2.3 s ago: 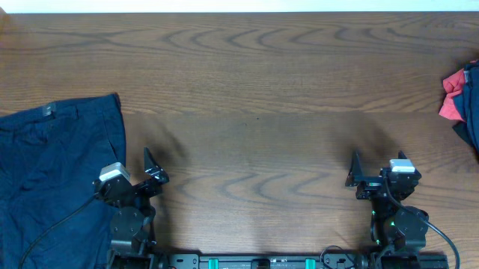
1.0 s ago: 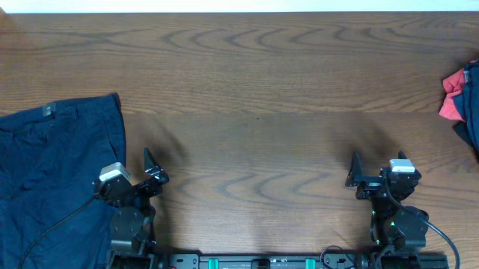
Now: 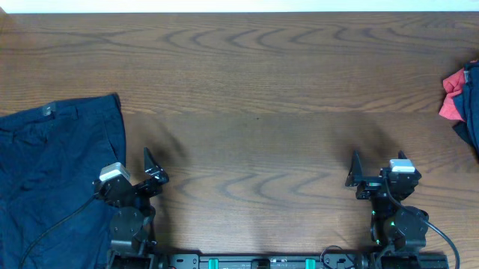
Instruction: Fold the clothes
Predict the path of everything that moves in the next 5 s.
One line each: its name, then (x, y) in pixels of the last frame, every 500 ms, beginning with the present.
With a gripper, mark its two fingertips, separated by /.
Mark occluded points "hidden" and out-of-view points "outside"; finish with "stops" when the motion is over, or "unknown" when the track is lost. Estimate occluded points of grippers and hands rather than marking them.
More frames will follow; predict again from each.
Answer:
robot's left gripper: (109, 166)/(145, 151) (109, 164)/(145, 150) (109, 163)/(147, 151) (111, 163)/(150, 152) (115, 162)/(149, 152) (137, 155)/(137, 155) (138, 137)/(139, 137) (98, 145)/(133, 128) (107, 165)/(136, 147) (100, 175)/(131, 156) (93, 185)/(120, 164)

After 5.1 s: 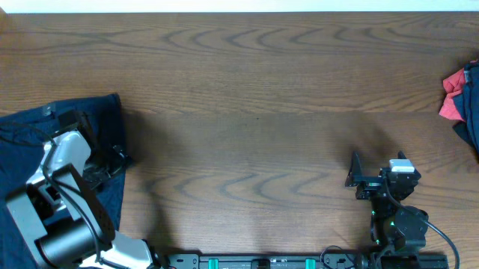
navy blue shorts: (54, 184) (58, 185) (79, 178) (135, 161) (178, 160) (204, 159) stops
robot's left gripper: (98, 187)/(124, 166) (114, 172)/(115, 171) (154, 142)/(155, 141) (225, 109)/(226, 109) (281, 142)/(282, 142) (272, 139)/(304, 151) (235, 101)/(263, 103) (204, 109)/(232, 107) (147, 112)/(175, 102) (141, 118)/(169, 107) (141, 120)/(169, 109)
robot's right gripper: (356, 152)/(398, 153) (356, 152)/(398, 153) (356, 152)/(398, 153) (356, 152)/(398, 153) (356, 152)/(398, 153) (356, 152)/(398, 153) (348, 155)/(389, 151) (337, 132)/(376, 126) (304, 128)/(334, 122) (277, 103)/(304, 93) (281, 110)/(307, 103)

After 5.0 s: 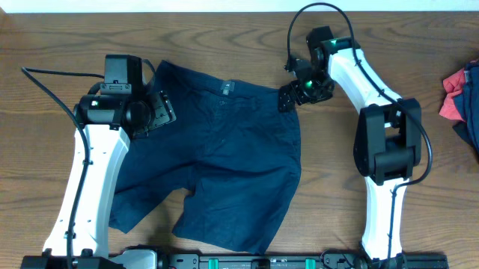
navy blue shorts: (204, 159) (204, 159) (221, 147) (261, 121) (280, 109) (277, 110) (272, 108) (263, 98) stops
robot's left gripper: (141, 120)/(169, 109) (141, 122)/(170, 111) (141, 125)/(168, 115) (153, 121)/(180, 113) (204, 134)/(230, 132) (229, 151)/(256, 150) (248, 159)/(249, 159) (204, 121)/(205, 121) (167, 115)/(186, 105) (193, 126)/(217, 121) (222, 163)/(250, 163)
robot's right gripper: (281, 110)/(307, 103) (274, 113)/(295, 103) (278, 105)/(278, 105) (359, 91)/(359, 91) (359, 96)/(359, 96) (357, 96)/(357, 96) (357, 98)/(357, 98) (350, 100)/(350, 100) (350, 102)/(350, 102) (351, 98)/(351, 98) (351, 98)/(351, 98)

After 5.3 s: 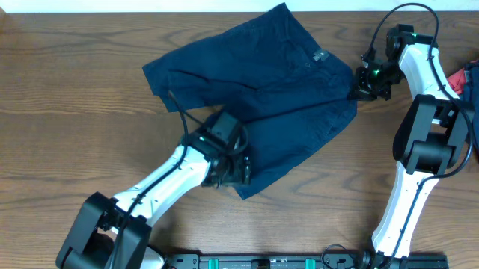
navy blue shorts: (262, 97) (262, 97) (262, 97) (251, 83) (284, 88) (317, 105) (314, 105) (313, 105) (313, 105) (313, 106) (312, 102)
robot's left gripper: (224, 181)/(252, 181) (236, 195)/(264, 196) (258, 185)/(259, 185) (240, 162)/(241, 162) (190, 129)/(191, 129) (197, 138)/(206, 136) (236, 168)/(259, 168) (263, 195)/(286, 198) (271, 198)/(294, 200) (285, 199)/(301, 198) (287, 190)/(288, 190)
robot's right gripper: (351, 98)/(351, 98) (351, 98)/(351, 98) (351, 100)/(351, 100) (347, 92)/(347, 92) (372, 60)/(372, 60) (389, 77)/(389, 77) (378, 77)/(378, 77) stops

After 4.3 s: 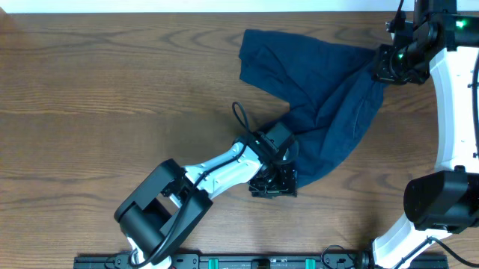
navy blue shorts: (313, 105) (313, 107) (311, 94) (291, 88) (268, 82) (287, 87) (301, 91) stops
robot's left gripper: (277, 197)/(299, 198) (289, 197)/(290, 197) (256, 164)/(257, 164) (198, 132)/(199, 132) (160, 111)/(161, 111) (140, 90)/(140, 90) (169, 108)/(182, 104) (241, 146)/(265, 147) (255, 193)/(278, 196) (266, 192)/(289, 192) (279, 186)/(295, 184)
robot's right gripper: (376, 76)/(376, 76) (375, 78)/(375, 78) (374, 79)/(374, 79) (343, 77)/(343, 77) (307, 76)/(307, 76) (351, 43)/(351, 43) (349, 43)/(349, 43) (337, 57)/(337, 57) (352, 55)/(352, 55) (349, 55)/(349, 55) (348, 57)/(348, 57)

